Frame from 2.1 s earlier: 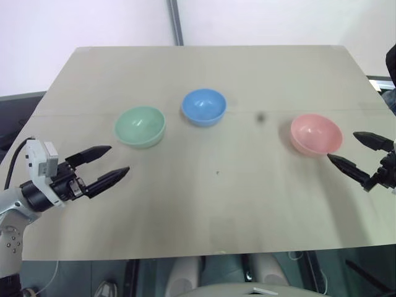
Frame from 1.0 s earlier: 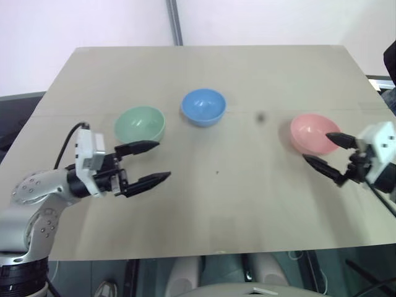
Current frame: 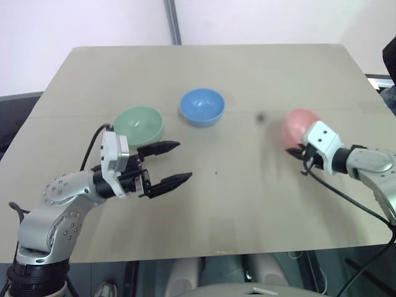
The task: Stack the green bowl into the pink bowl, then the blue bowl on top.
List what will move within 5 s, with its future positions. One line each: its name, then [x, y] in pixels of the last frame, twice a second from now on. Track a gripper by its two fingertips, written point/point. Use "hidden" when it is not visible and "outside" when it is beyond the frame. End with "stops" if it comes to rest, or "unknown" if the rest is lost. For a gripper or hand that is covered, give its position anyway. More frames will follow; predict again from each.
pink bowl: [302, 130] [261, 143] [232, 157] [221, 161] stops
green bowl: [139, 127] [139, 127] [139, 127] [139, 127] [139, 127] [139, 127] [139, 126] [148, 120] [174, 110] [220, 129] [222, 146]
left gripper: [180, 144]/[192, 173] [166, 156]/[177, 186] [155, 166]/[165, 196] [151, 147]/[163, 177] [147, 113]/[164, 143] [130, 114]/[144, 136] [140, 136]/[140, 151] [151, 137]/[151, 146] [170, 137]/[173, 142] [202, 152]/[202, 157] [208, 156]/[200, 163]
right gripper: [298, 144]/[285, 150] [260, 161]/[252, 168] [231, 176]/[228, 184] [230, 160]/[227, 177] [245, 129]/[235, 151] [243, 121]/[232, 146] [232, 117]/[224, 146] [234, 115]/[224, 144] [242, 115]/[231, 143] [296, 150]/[281, 177] [303, 145]/[285, 170]

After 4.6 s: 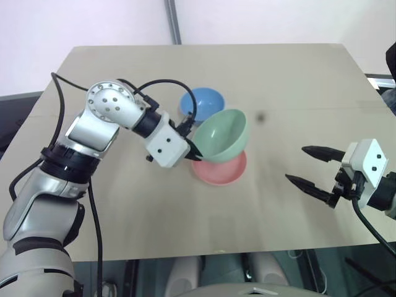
green bowl: [220, 136] [223, 148] [224, 155] stops
blue bowl: [204, 108] [204, 108] [204, 107] [205, 106] [209, 102] [209, 103] [206, 104] [206, 102] [211, 96] [223, 110] [226, 145]
left gripper: [203, 156]/[202, 160] [209, 156]/[200, 164] [205, 144]/[194, 155] [187, 115]/[179, 129] [195, 109]/[186, 123] [198, 106]/[188, 119] [200, 108]/[189, 121] [198, 110]/[190, 121] [199, 114]/[197, 120] [203, 128]/[201, 133] [208, 143]/[197, 150]
right gripper: [301, 148]/[285, 174] [303, 144]/[285, 169] [296, 138]/[278, 164] [277, 131]/[262, 157] [275, 133]/[259, 158] [277, 135]/[261, 160] [282, 131]/[265, 155] [288, 126]/[269, 150] [289, 127]/[270, 150] [294, 131]/[275, 154] [299, 134]/[279, 157]

